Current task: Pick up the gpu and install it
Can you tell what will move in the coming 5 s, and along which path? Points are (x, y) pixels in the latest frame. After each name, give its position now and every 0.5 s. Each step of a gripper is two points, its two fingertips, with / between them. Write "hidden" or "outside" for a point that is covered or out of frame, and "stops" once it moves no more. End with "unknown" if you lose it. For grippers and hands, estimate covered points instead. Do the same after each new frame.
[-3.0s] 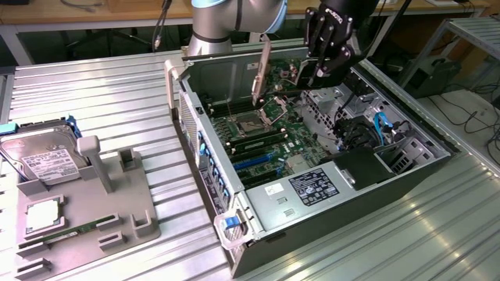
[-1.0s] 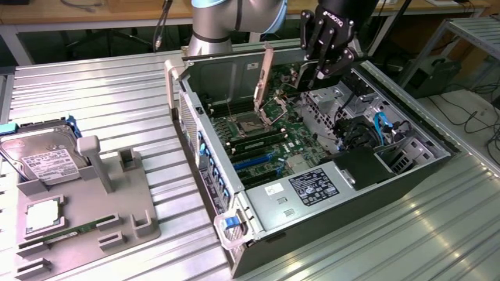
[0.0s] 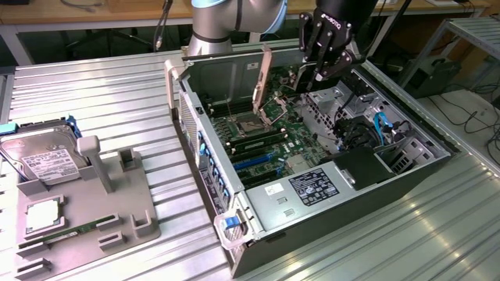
green graphics card with black cooler: (299, 80) (298, 81) (296, 82) (295, 84) (294, 85) (293, 86) (293, 87) (292, 88) stops
gripper: (306, 81)/(312, 88) (305, 82)/(311, 88) (303, 83)/(309, 90) (301, 85)/(307, 92) (300, 86)/(306, 93) (300, 87)/(305, 94) (299, 89)/(305, 96) (299, 90)/(304, 97) stops

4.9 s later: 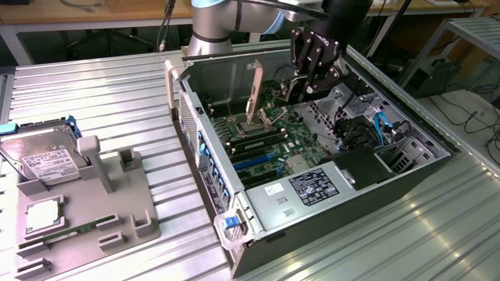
green graphics card with black cooler: (291, 91) (291, 92) (291, 93) (291, 94) (291, 95) (291, 96) (290, 98) (290, 99) stops
gripper: (298, 92)/(303, 99) (298, 93)/(303, 100) (297, 94)/(303, 101) (297, 95)/(302, 101) (297, 96)/(302, 102) (296, 97)/(301, 104) (296, 99)/(301, 105) stops

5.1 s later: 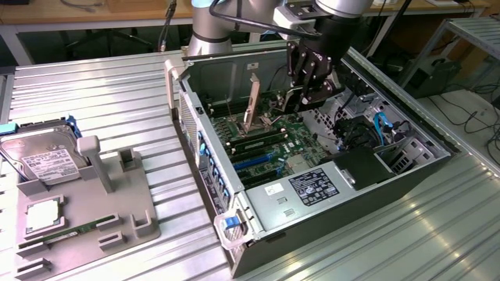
green graphics card with black cooler: (289, 102) (289, 103) (288, 104) (288, 105) (287, 107) (286, 109) (286, 110) stops
gripper: (294, 102)/(299, 109) (294, 103)/(299, 110) (294, 104)/(299, 111) (293, 105)/(298, 112) (292, 107)/(297, 114) (292, 109)/(297, 115) (292, 110)/(296, 116) (291, 111)/(296, 117) stops

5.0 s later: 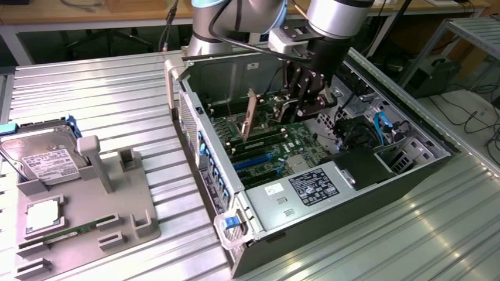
green graphics card with black cooler: (285, 114) (284, 117) (283, 121) (281, 124) (278, 127) (275, 130) (272, 133) (269, 135) (266, 137) (264, 139) (262, 141)
gripper: (290, 114)/(295, 120) (290, 115)/(294, 122) (289, 120)/(294, 127) (288, 125)/(292, 131) (285, 128)/(289, 135) (283, 130)/(288, 137) (276, 135)/(280, 141) (274, 138)/(278, 144) (273, 140)/(276, 146) (271, 142)/(275, 148) (268, 143)/(272, 150)

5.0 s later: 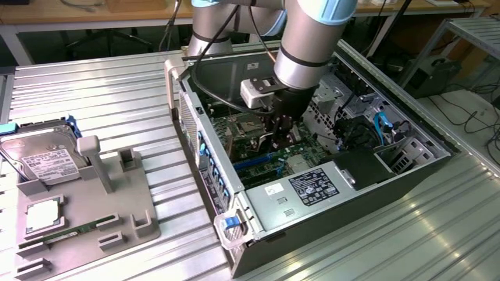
green graphics card with black cooler: (262, 141) (258, 144) (256, 145) (255, 146) (253, 148) stops
gripper: (268, 143)/(272, 150) (266, 145)/(269, 152) (265, 146)/(269, 153) (263, 147)/(267, 154) (262, 149)/(266, 155) stops

